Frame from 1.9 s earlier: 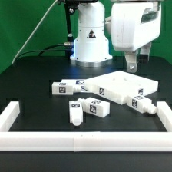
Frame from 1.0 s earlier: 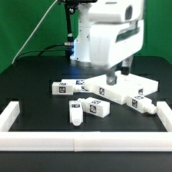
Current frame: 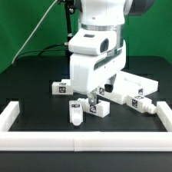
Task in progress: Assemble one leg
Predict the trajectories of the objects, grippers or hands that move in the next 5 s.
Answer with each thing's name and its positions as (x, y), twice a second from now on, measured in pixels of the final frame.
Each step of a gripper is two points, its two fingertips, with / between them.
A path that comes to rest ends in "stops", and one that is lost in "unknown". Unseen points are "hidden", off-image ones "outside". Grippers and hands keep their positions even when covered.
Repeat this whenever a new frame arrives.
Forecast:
white table leg with tags: (95, 107) (95, 107) (95, 107) (91, 104) (84, 88) (51, 75) (38, 79) (36, 81) (31, 91) (31, 94) (31, 94)
white table leg with tags: (76, 112) (76, 112) (76, 112) (71, 115) stops
gripper: (95, 103)/(107, 92) (96, 112)/(108, 100) (94, 117)/(106, 105) (97, 114)/(103, 108) (89, 89)/(96, 84) (59, 80)/(66, 76) (43, 83)/(53, 79) (35, 86)/(45, 82) (29, 96)/(38, 92) (26, 99)/(40, 94) (35, 88)/(58, 81)

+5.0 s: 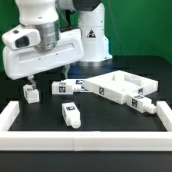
white table leg with tags: (141, 103) (141, 103) (141, 103) (141, 103) (141, 103) (141, 103) (141, 103) (142, 91) (102, 75) (92, 72) (74, 77)
gripper: (35, 88)/(58, 81) (71, 88)/(93, 81) (71, 88)/(93, 81) (117, 90)/(137, 83) (124, 91)/(143, 84) (134, 106)/(152, 99) (136, 107)/(147, 103) (138, 96)/(146, 93) (104, 78)/(113, 76) (86, 76)/(95, 73) (66, 79)/(76, 76)

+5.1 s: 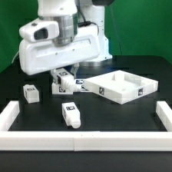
white table leg with tags: (65, 79) (64, 90) (63, 95) (61, 97) stops
white square tabletop: (121, 87) (121, 87) (121, 87) (121, 87) (121, 87) (121, 87) (121, 87) (120, 87) (125, 84) (128, 82) (128, 84)
gripper: (60, 82)/(70, 79) (58, 93)/(67, 91) (56, 98)/(66, 95) (54, 99)/(68, 94) (70, 82)/(91, 76) (90, 87)/(109, 82) (94, 98)/(112, 92) (100, 96)/(106, 94) (99, 93)/(101, 92) (96, 86)/(98, 86) (95, 86)/(97, 86)

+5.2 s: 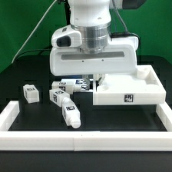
white square tabletop: (128, 86) (127, 96) (126, 106) (126, 114) (128, 118) (132, 120) stops
gripper: (93, 88)/(95, 88) (91, 95)/(94, 95) (89, 110)/(92, 110) (89, 111)/(92, 112) (92, 123)/(95, 123) (92, 124)/(95, 125) (84, 119)/(103, 120) (65, 93)/(94, 93) (63, 93)/(92, 93) (37, 86)/(65, 83) (39, 89)/(66, 84)

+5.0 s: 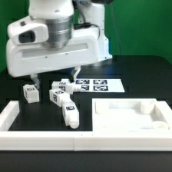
white table leg with tags: (31, 94) (31, 94) (31, 94) (31, 94) (31, 94) (31, 94) (32, 91) (37, 80) (46, 72) (81, 65) (96, 70)
gripper: (39, 89)/(66, 84) (26, 84)/(51, 80) (24, 88)/(49, 83) (19, 89)/(43, 84) (14, 92)/(37, 89) (19, 95)/(42, 92) (24, 94)/(36, 92) (34, 74)/(45, 73) (36, 73)/(47, 72) (81, 61)/(93, 60) (76, 63)/(90, 63)

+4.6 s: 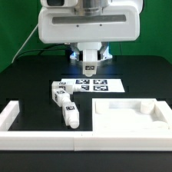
white table leg with tags: (90, 63) (98, 71) (136, 76) (144, 79) (151, 83) (158, 93) (162, 101) (163, 106) (161, 108) (159, 109) (159, 109)
white square tabletop: (131, 120) (131, 120) (131, 120) (131, 120) (131, 120) (131, 120) (131, 120) (131, 119) (129, 120) stops
gripper: (82, 60)/(95, 60) (79, 65)/(92, 65) (142, 71)/(156, 70) (135, 72)/(150, 71) (145, 78)/(159, 77) (150, 84)/(164, 84) (156, 95)/(170, 94) (155, 100)/(169, 100) (155, 102)/(169, 102) (152, 102)/(166, 102) (143, 103)/outside

